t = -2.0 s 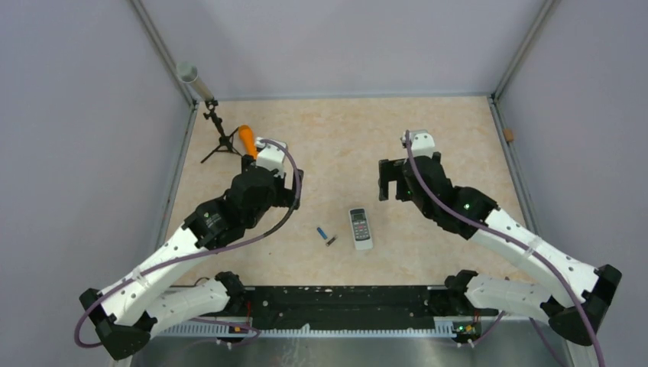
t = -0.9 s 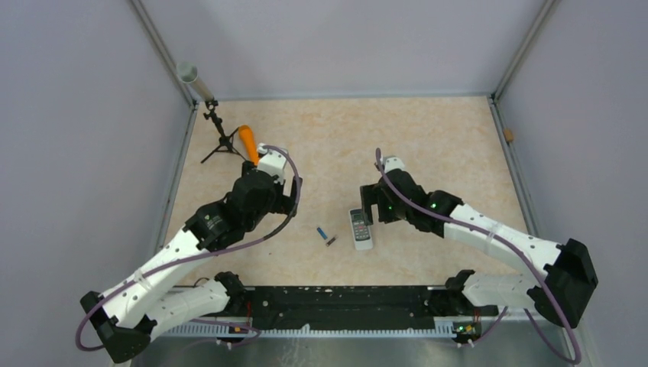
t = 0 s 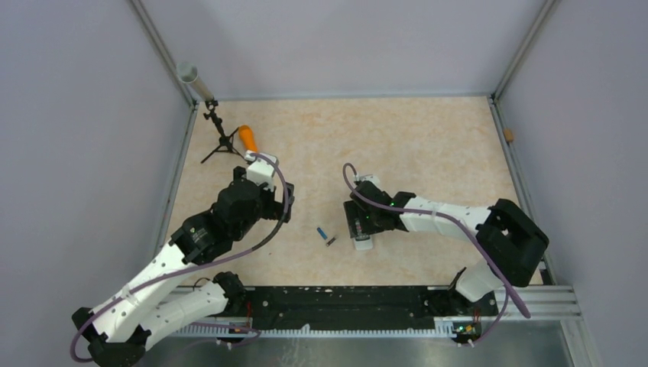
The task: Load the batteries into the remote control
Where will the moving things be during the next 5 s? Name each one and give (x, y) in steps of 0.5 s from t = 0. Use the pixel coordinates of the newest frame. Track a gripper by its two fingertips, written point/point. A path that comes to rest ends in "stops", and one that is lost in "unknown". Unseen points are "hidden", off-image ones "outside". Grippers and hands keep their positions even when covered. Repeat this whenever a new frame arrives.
white remote control: (360, 228) (360, 228) (360, 228) (360, 228) (360, 228) (357, 220) (351, 207) (329, 203) (324, 204) (319, 211) (318, 214)
robot's left gripper: (260, 187)/(292, 197) (263, 188)/(294, 199) (261, 188)/(292, 199) (262, 188)/(293, 199) (267, 197)/(297, 202) (280, 200)/(306, 200) (298, 199)/(312, 194) (308, 195)/(313, 190) (312, 193)/(311, 190) (313, 198)/(310, 197) (313, 201)/(311, 200)
robot's right gripper: (351, 232)/(376, 227) (345, 233)/(369, 228) (349, 237)/(372, 233) (353, 238)/(368, 235) (355, 239)/(371, 236) (356, 224)/(371, 222) (347, 216)/(358, 214) (332, 211)/(336, 210) (328, 213)/(329, 212) (324, 219)/(324, 217) (323, 224)/(322, 221)

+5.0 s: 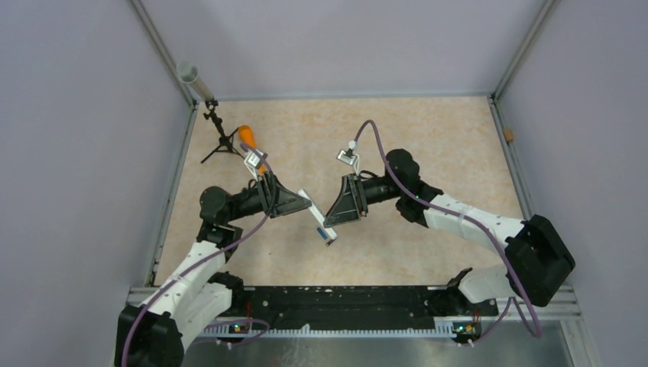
white remote control: (318, 214) (319, 214) (318, 208) (314, 205) (315, 207) (316, 209) (316, 209) (329, 204) (326, 228) (324, 239) (325, 240)
white battery cover: hidden hidden hidden hidden hidden hidden hidden (345, 217) (345, 239) (344, 248) (345, 249)
robot's left gripper: (313, 201)/(311, 200) (313, 200)/(311, 199) (311, 197)/(311, 194) (307, 201)/(310, 194) (305, 203)/(309, 194) (305, 202)/(308, 193) (304, 203)/(309, 192) (307, 204)/(313, 200) (310, 209)/(312, 215) (315, 225)/(315, 236) (316, 232)/(316, 237)
robot's right gripper: (323, 224)/(322, 222) (323, 224)/(323, 222) (333, 223)/(340, 216) (323, 215)/(337, 203) (319, 217)/(330, 206) (322, 217)/(325, 215) (324, 218)/(326, 216) (340, 212)/(342, 210) (339, 235)/(339, 233) (335, 243)/(336, 242) (336, 245)/(336, 243)

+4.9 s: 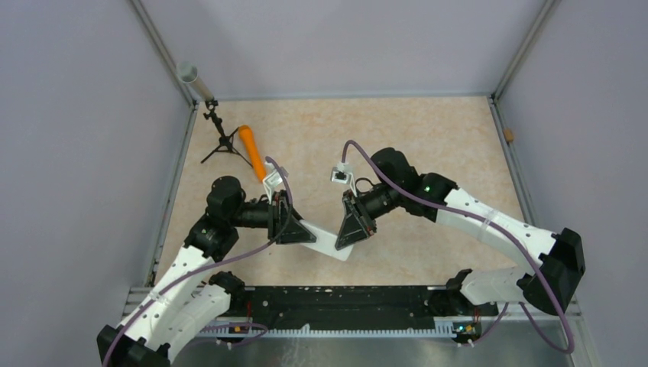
white remote control: (325, 240) (324, 240) (322, 226) (326, 220) (326, 218) (326, 218) (326, 215) (323, 204) (315, 204) stops
white battery cover: (345, 249) (345, 248) (343, 230) (348, 222) (348, 218) (350, 218) (357, 218) (360, 212) (361, 206) (361, 198) (358, 200)
robot's left gripper: (316, 232)/(316, 237) (317, 234)/(317, 236) (317, 221)/(318, 223) (318, 215)/(319, 216) (318, 212)/(319, 213) (319, 212)/(320, 212) (319, 209)/(319, 210) (315, 199)/(315, 199) (307, 201)/(308, 200) stops
robot's right gripper: (336, 245)/(336, 243) (336, 244)/(337, 238) (343, 236)/(351, 227) (344, 221)/(352, 216) (344, 215)/(349, 212) (347, 216)/(349, 214) (355, 217)/(357, 215) (361, 218)/(361, 218) (359, 212)/(360, 212) (360, 203)/(360, 203) (356, 202)/(357, 202)

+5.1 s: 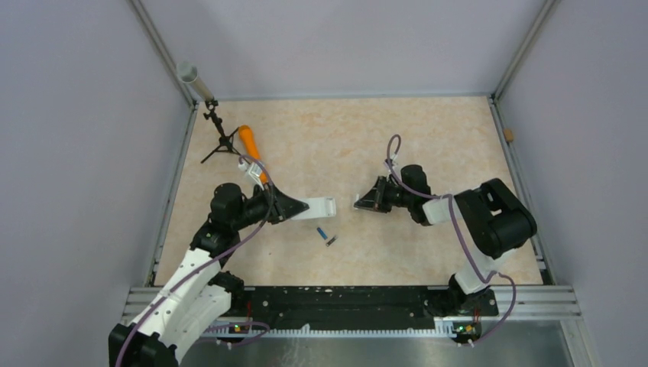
white remote control: (312, 208) (313, 208) (313, 216) (320, 234) (328, 247) (332, 252) (336, 257) stops
robot's left gripper: (305, 205)/(307, 204) (306, 204)/(308, 204) (306, 213)/(308, 212) (312, 231)/(314, 229) (322, 245)/(323, 243) (329, 251)/(331, 249) (318, 261)/(331, 252) (303, 259)/(319, 253) (305, 246)/(305, 246) (315, 241)/(315, 241) (318, 252)/(318, 252)
robot's right gripper: (355, 204)/(355, 204) (357, 203)/(360, 204) (363, 203)/(370, 206) (372, 208)/(381, 209) (372, 217)/(382, 216) (374, 225)/(383, 224) (373, 228)/(382, 227) (367, 246)/(375, 244) (360, 257)/(361, 257) (353, 265)/(353, 265) (352, 261)/(352, 261)

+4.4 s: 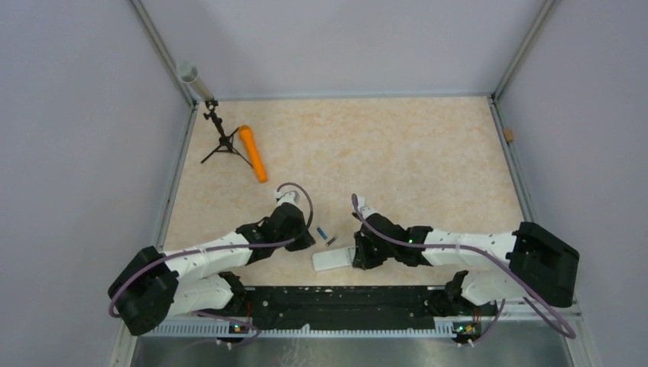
robot's left gripper: (314, 241)/(314, 241) (317, 249)/(317, 249) (322, 261)/(322, 261) (327, 262)/(327, 262) (311, 245)/(320, 245) (286, 229)/(301, 225) (276, 231)/(292, 225) (276, 231)/(291, 225) (277, 233)/(291, 227) (280, 236)/(294, 230) (295, 235)/(306, 230)
robot's right gripper: (353, 264)/(353, 264) (353, 262)/(353, 262) (350, 256)/(351, 256) (356, 254)/(356, 254) (338, 234)/(345, 232) (324, 231)/(333, 227) (314, 230)/(323, 225) (313, 230)/(319, 227) (318, 230)/(320, 229) (317, 232)/(317, 232) (320, 221)/(321, 221)

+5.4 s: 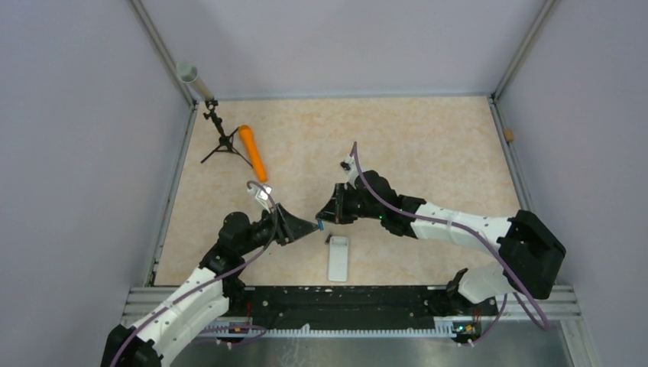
blue battery: (320, 224) (314, 222) (312, 221) (314, 224) (316, 234) (320, 250) (324, 264) (325, 272) stops
robot's left gripper: (312, 227)/(317, 225) (319, 227)/(321, 226) (320, 227)/(320, 227) (321, 229)/(321, 229) (322, 244)/(323, 244) (324, 263)/(324, 263) (325, 275)/(325, 275) (326, 281)/(326, 281) stops
robot's right gripper: (318, 216)/(318, 216) (310, 213)/(310, 213) (309, 211)/(309, 211) (312, 215)/(316, 215) (325, 216)/(332, 208) (335, 247)/(334, 231) (334, 270)/(326, 257) (330, 271)/(323, 263) (329, 267)/(324, 261) (327, 267)/(326, 265) (331, 264)/(330, 263)

